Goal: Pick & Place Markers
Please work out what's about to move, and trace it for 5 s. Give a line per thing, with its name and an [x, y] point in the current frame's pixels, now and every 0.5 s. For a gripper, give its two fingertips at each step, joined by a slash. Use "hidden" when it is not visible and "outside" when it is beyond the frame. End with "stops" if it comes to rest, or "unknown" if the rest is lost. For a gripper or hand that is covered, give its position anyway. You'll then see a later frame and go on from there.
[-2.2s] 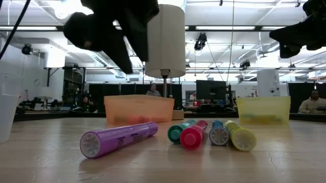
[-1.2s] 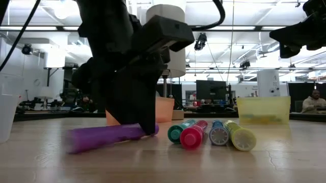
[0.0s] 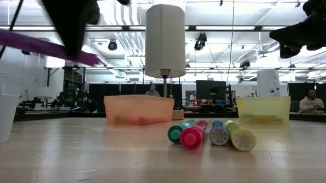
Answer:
purple marker: [41, 47] [2, 66] hidden hidden hidden hidden hidden hidden hidden hidden hidden
green marker: [182, 130] [182, 130] [182, 130] [182, 130] [182, 130] [182, 130] [182, 130] [178, 130] [152, 124] [103, 92] [36, 36]
robot's left gripper: [78, 60]/[77, 59] outside outside outside [113, 72]/[120, 69] [173, 79]/[183, 74] [189, 108]/[201, 103] [180, 129]/[192, 127] [156, 137]/[164, 137] [125, 98]/[127, 98] [52, 45]/[48, 44]

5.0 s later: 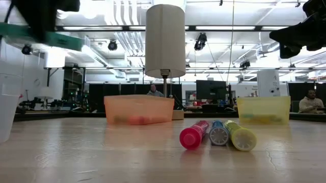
robot's left gripper: [52, 45]/[48, 44] outside outside outside outside [78, 55]/[78, 50] [163, 3]/outside [200, 1]/outside outside outside outside
robot's right gripper: [270, 38]/[269, 38] [270, 38]/[269, 38] [270, 38]/[269, 38] [270, 38]/[269, 38] [270, 38]/[269, 38] [270, 38]/[269, 38] [269, 34]/[269, 35] [282, 24]/[281, 25] [280, 35]/[277, 39] [258, 29]/[244, 39] [260, 70]/[240, 71]

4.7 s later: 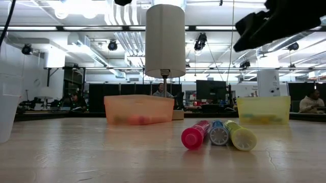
yellow marker: [239, 135] [239, 135] [243, 134] [244, 112] [242, 57] [241, 3] [220, 2] [199, 2] [200, 1] [173, 11] [54, 16]
blue marker: [219, 133] [219, 133] [215, 133] [214, 133] [217, 132] [221, 132] [214, 131] [207, 131] [216, 131] [204, 131] [212, 131]
pink marker: [196, 134] [196, 134] [194, 134] [193, 134] [196, 133] [199, 133] [192, 133] [184, 133] [195, 133] [181, 132] [191, 133]
pink marker cap: [192, 138] [192, 138] [189, 138] [187, 138] [188, 137] [190, 137] [181, 137] [173, 136] [185, 137] [170, 136] [181, 137]
robot's right gripper: [249, 45]/[236, 50] [258, 91]/[235, 88] [259, 136]/[234, 127] [263, 140]/[248, 136] [259, 100]/[252, 100] outside outside outside outside [208, 15]/[201, 24] [221, 52]/[211, 56]

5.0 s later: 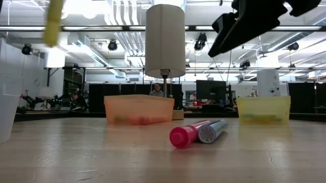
blue marker: [212, 131] [208, 131] [210, 131] [209, 131] [209, 131] [209, 131] [210, 131] [210, 131] [206, 131] [199, 130] [206, 128]
pink marker: [191, 133] [185, 133] [188, 133] [185, 133] [185, 133] [186, 133] [187, 133] [187, 133] [182, 132] [165, 130] [134, 124]
pink marker cap: [181, 137] [174, 136] [177, 137] [174, 136] [174, 136] [175, 136] [176, 136] [176, 136] [169, 136] [146, 133] [109, 125]
robot's left gripper: outside outside outside [34, 44]/[22, 41] [137, 10]/outside outside outside outside outside outside outside
robot's right gripper: [221, 52]/[211, 56] [211, 42]/[202, 47] [211, 42]/[202, 47] [214, 42]/[204, 48] [226, 47]/[213, 52] [257, 59]/[237, 64] [249, 65]/[231, 66] [228, 74]/[213, 75] [229, 125]/[212, 120] [226, 138]/[216, 136] [241, 124]/[237, 124]

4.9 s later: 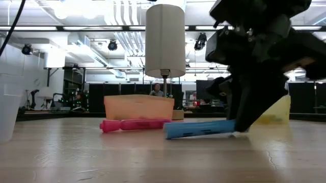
blue marker: [206, 128] hidden hidden hidden hidden hidden hidden hidden [10, 32] hidden hidden
pink marker: [135, 125] [130, 123] [125, 122] [121, 121] stops
pink marker cap: [110, 126] [105, 124] [101, 123] [97, 122] stops
robot's left gripper: outside outside outside outside outside outside outside outside [56, 9]/[52, 3] outside outside
robot's right gripper: [237, 131]/[232, 131] [232, 51]/[229, 54] outside outside/[219, 0] outside outside outside/[218, 11] [244, 19]/[230, 37] [238, 25]/[227, 39] [234, 29]/[225, 40] [234, 29]/[225, 40]

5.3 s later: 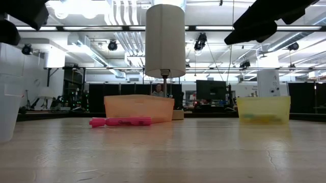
pink marker: [121, 121] [121, 121] [121, 121] [121, 121] [121, 121] [122, 121] [125, 119] [127, 78] [134, 64] [146, 53] [150, 47]
pink marker cap: [97, 122] [97, 122] [97, 122] [97, 122] [97, 122] [97, 120] [97, 116] [74, 120] [76, 121] [86, 120] [96, 120]
robot's left gripper: outside [79, 36]/[74, 17] [109, 74]/[113, 69] [108, 99]/[112, 99] [107, 120]/[109, 122] [108, 125]/[109, 127] [111, 120]/[111, 120] [101, 69]/[100, 68] [105, 69]/[105, 69] [118, 63]/[117, 62] [124, 52]/[124, 52]
robot's right gripper: [234, 31]/[226, 43] [228, 21]/[219, 32] [214, 36]/[206, 46] [212, 39]/[204, 47] [213, 41]/[205, 48] [213, 41]/[205, 48] [213, 41]/[205, 48] [214, 45]/[206, 51] [214, 45]/[204, 48] [176, 28]/[172, 34] [172, 40]/[169, 46]

